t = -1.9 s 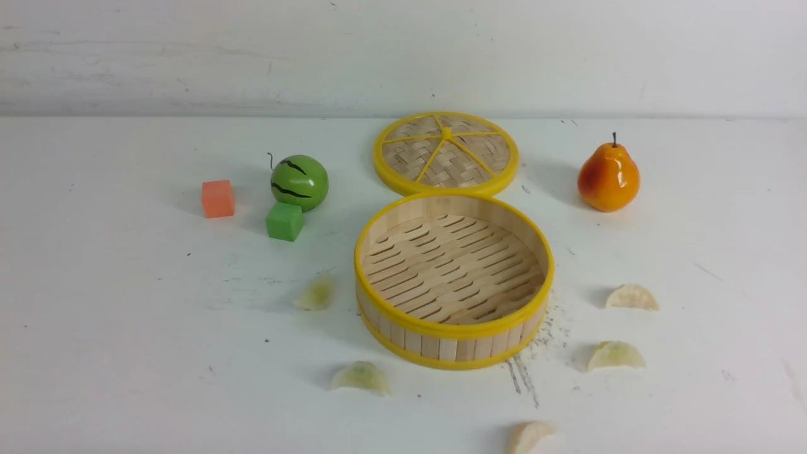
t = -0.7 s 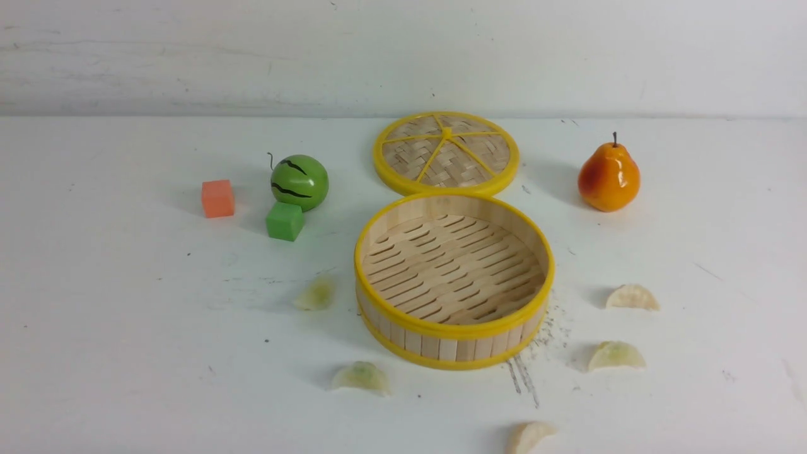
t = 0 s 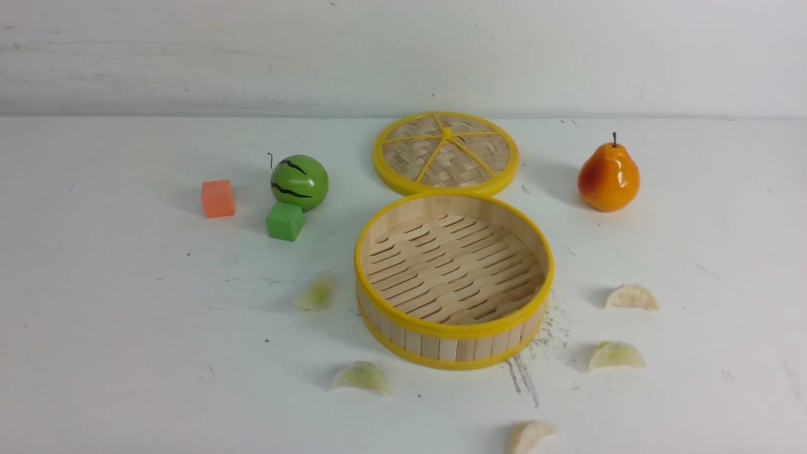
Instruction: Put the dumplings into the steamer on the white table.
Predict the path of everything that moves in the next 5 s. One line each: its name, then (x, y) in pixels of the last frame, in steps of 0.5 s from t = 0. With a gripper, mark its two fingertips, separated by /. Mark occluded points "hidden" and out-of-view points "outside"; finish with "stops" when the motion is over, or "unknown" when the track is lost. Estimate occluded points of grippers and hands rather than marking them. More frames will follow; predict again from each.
yellow-green dumpling: (315, 295) (315, 295) (315, 295) (315, 295) (313, 296) (334, 292) (393, 279) (453, 266) (477, 255) stops
robot's left gripper: outside outside (46, 386)/(46, 386) (161, 305)/(176, 306) (263, 283)/(316, 293) (295, 295)/(320, 301) (372, 198)/(396, 200) (481, 259)/(503, 259) (418, 201)/(474, 214) (267, 200)/(328, 239) (332, 336)/(360, 387)
robot's right gripper: outside outside outside (675, 357)/(676, 356) (683, 374)/(684, 373) (686, 376)/(688, 374) (691, 375)/(694, 372) (767, 371)/(771, 366) (744, 370)/(748, 365) (730, 354)/(736, 349) (731, 366)/(737, 360)

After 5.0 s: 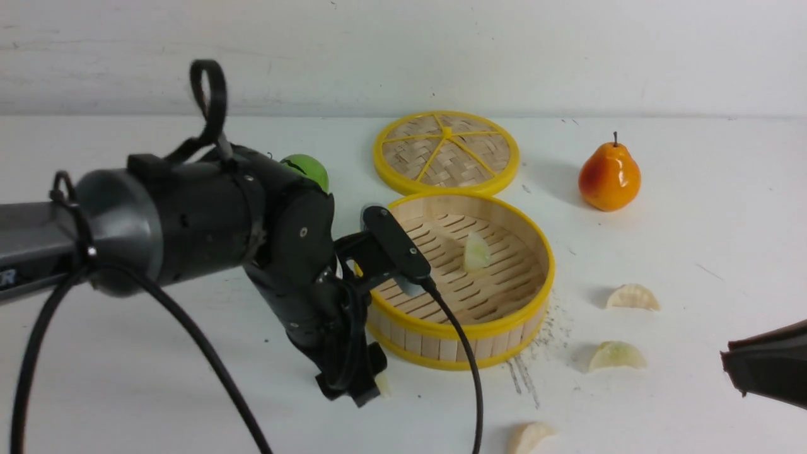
pale green dumpling: (363, 380) hidden hidden (437, 233) (437, 258) (441, 253) stops
cream dumpling: (531, 438) (531, 438) (531, 438) (531, 438) (531, 438) (531, 438) (531, 438) (534, 433) (543, 423) (547, 410) (493, 359)
robot's left gripper: (332, 336)/(360, 387) (358, 374)/(379, 410) (369, 322)/(384, 333) (434, 234)/(451, 236) (416, 259)/(454, 263) (345, 101)/(374, 106) (168, 315)/(168, 315) outside (88, 448)/(88, 448) (88, 437)/(88, 437) (89, 434)/(89, 434)
robot's right gripper: (731, 366)/(737, 360) (731, 366)/(737, 360) (732, 365)/(738, 358) (732, 365)/(738, 357) (738, 367)/(746, 358) (652, 360)/(660, 351) (513, 420)/(549, 401) (481, 422)/(542, 418) (512, 431)/(519, 429) (527, 377)/(528, 376) (446, 214)/(447, 214)

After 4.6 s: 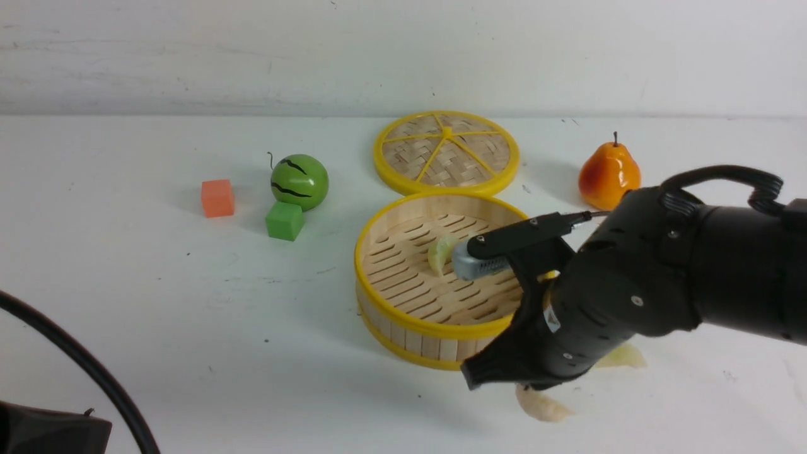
cream dumpling: (541, 404) (482, 347) (422, 291) (398, 269) stops
pale green dumpling: (615, 357) (615, 357) (615, 357) (615, 357) hidden (607, 349) (526, 317) (444, 287) (440, 296) stops
robot's left gripper: (89, 435)/(89, 435) (89, 434)/(89, 434) outside outside outside outside outside outside outside outside outside
robot's right gripper: (520, 370)/(520, 370) (425, 212)/(426, 212) (383, 240)/(389, 240) (502, 190)/(552, 163) (612, 360)/(634, 324) (599, 377)/(610, 349) (538, 258)/(551, 246) (436, 308)/(453, 299) (487, 247)/(537, 214) (630, 282)/(654, 260) (623, 308)/(633, 299)

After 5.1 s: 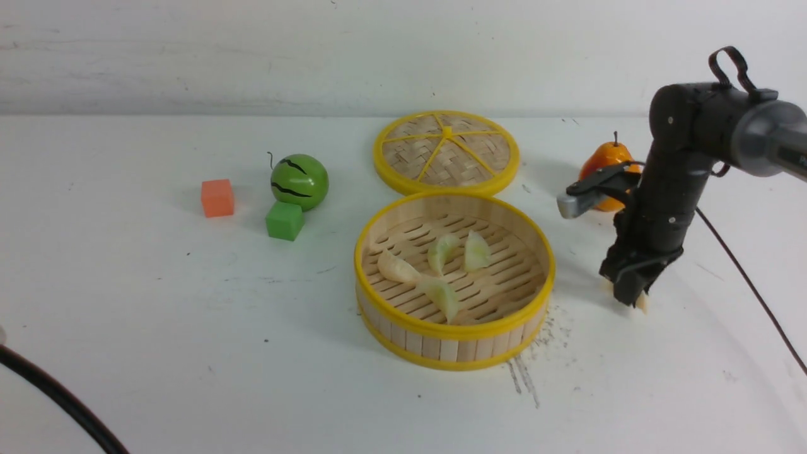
cream dumpling: (627, 293) (521, 253) (487, 292) (482, 298) stops
robot's right gripper: (623, 301)/(634, 292) (511, 250)/(526, 242) (478, 304)/(499, 297) (522, 188)/(537, 183) (690, 254)/(691, 254) outside (773, 327)/(773, 327) outside outside stops

